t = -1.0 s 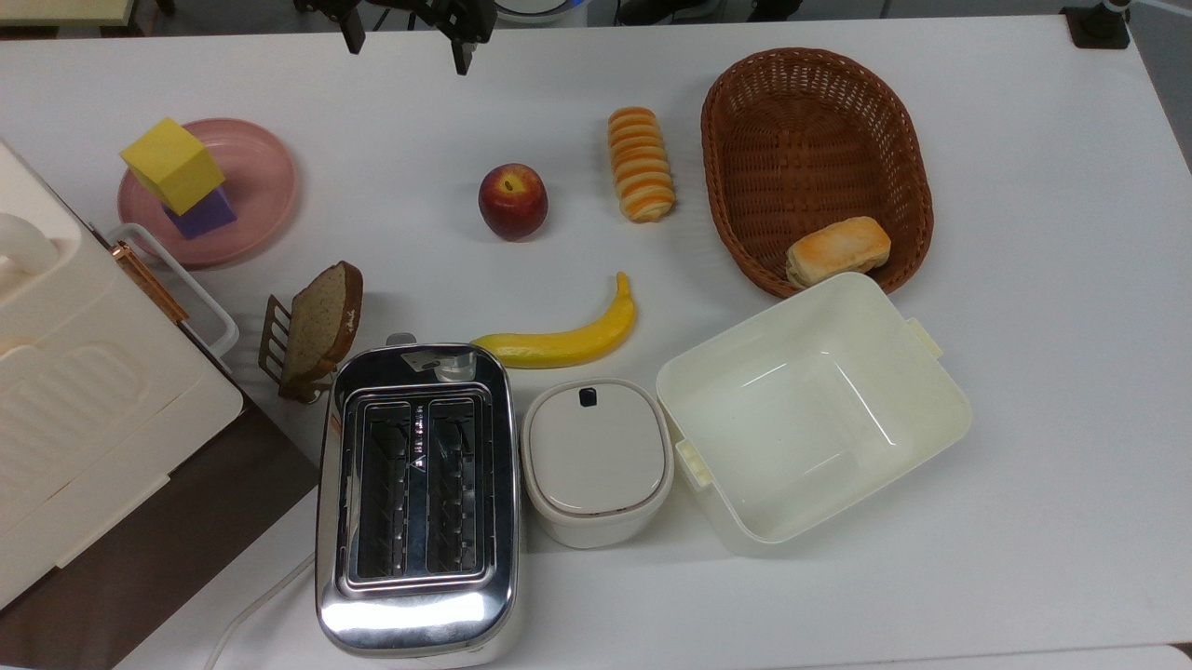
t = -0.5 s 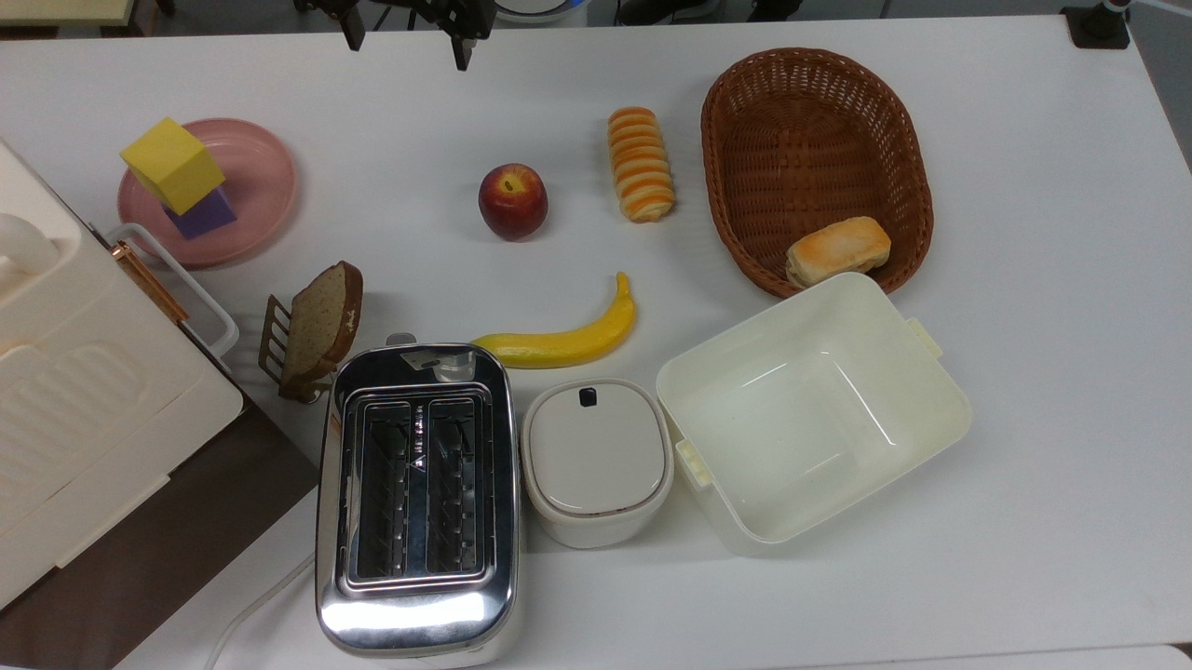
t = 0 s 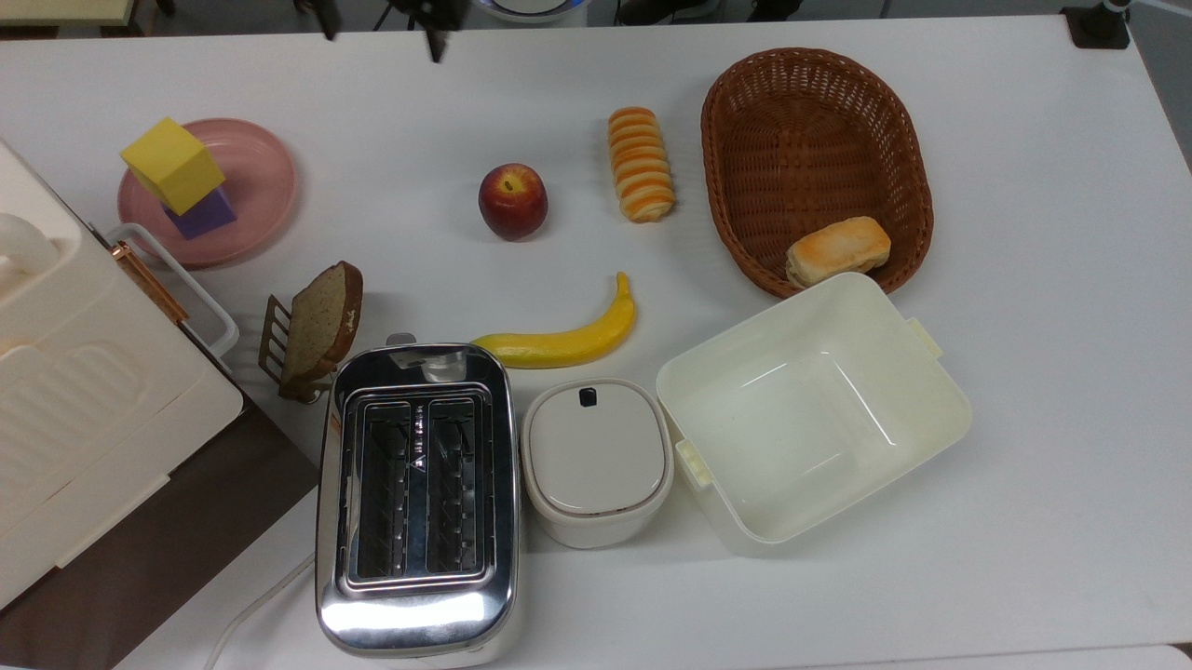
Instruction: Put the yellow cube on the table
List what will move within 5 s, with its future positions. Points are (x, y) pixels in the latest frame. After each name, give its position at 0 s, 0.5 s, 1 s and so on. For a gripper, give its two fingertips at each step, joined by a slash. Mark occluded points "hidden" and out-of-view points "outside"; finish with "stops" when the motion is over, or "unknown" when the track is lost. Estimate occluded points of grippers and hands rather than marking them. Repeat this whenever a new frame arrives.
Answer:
yellow cube: (173, 166) (173, 166) (173, 166) (173, 166) (173, 166) (173, 166) (173, 166) (173, 166) (173, 166) (170, 170) (198, 173)
gripper: (339, 33)/(437, 53) outside/(308, 20) (169, 57)/(233, 103) (139, 83)/(195, 132) (124, 74)/(177, 122) (134, 97)/(188, 145) (133, 99)/(188, 146) (143, 116)/(199, 162) (146, 127)/(204, 172) (157, 142)/(192, 169) (176, 146)/(214, 171)

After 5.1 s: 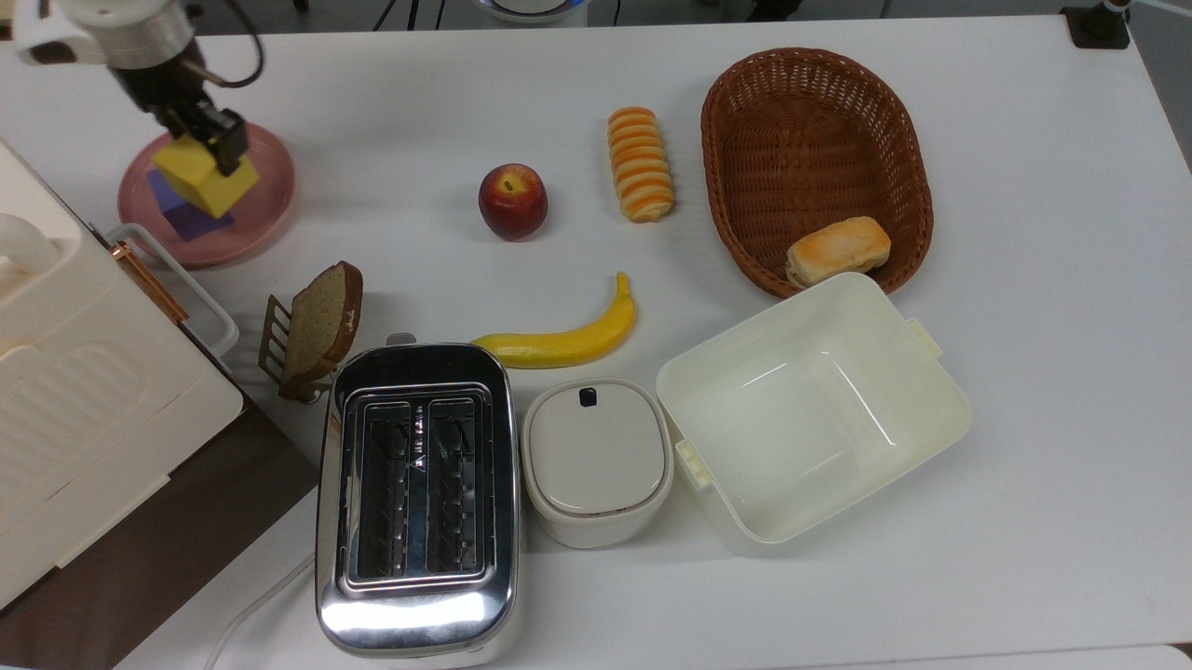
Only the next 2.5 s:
yellow cube: (205, 173) (321, 200) (375, 242) (404, 246) stops
gripper: (191, 143)/(231, 168) (300, 175)/(346, 193) (324, 181)/(395, 202) (313, 175)/(396, 201) (333, 113)/(429, 140) (313, 47)/(413, 75)

